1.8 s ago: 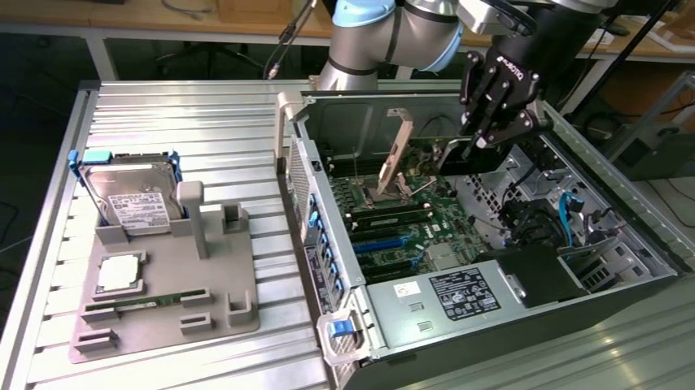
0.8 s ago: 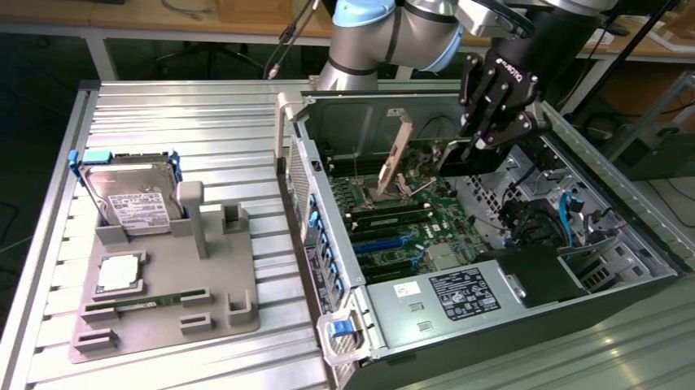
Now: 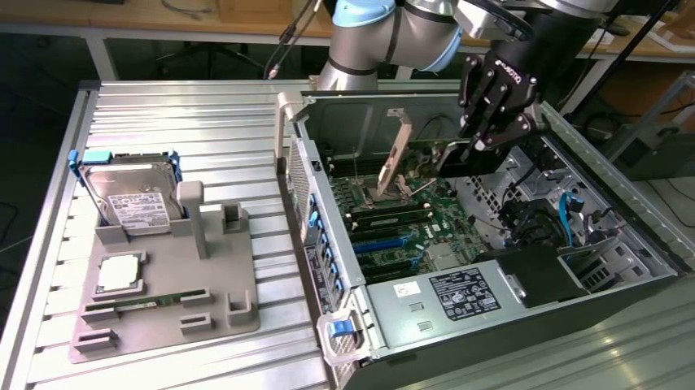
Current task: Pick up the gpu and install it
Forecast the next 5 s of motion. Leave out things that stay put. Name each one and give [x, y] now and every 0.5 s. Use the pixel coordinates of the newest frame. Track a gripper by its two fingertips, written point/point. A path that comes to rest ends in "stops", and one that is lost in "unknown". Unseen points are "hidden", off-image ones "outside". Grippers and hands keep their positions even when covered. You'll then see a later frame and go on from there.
graphics card with metal bracket: [443, 160] [443, 161] [443, 162] [442, 163] [442, 163] [442, 164] [442, 164] [442, 164] [438, 168] [431, 175] [424, 183]
gripper: [461, 146]/[468, 156] [461, 147]/[468, 157] [461, 148]/[467, 158] [460, 148]/[467, 158] [460, 149]/[467, 159] [460, 149]/[466, 159] [460, 149]/[466, 159] [460, 149]/[466, 159] [452, 154]/[459, 164] [442, 160]/[448, 170] [437, 167]/[444, 177]

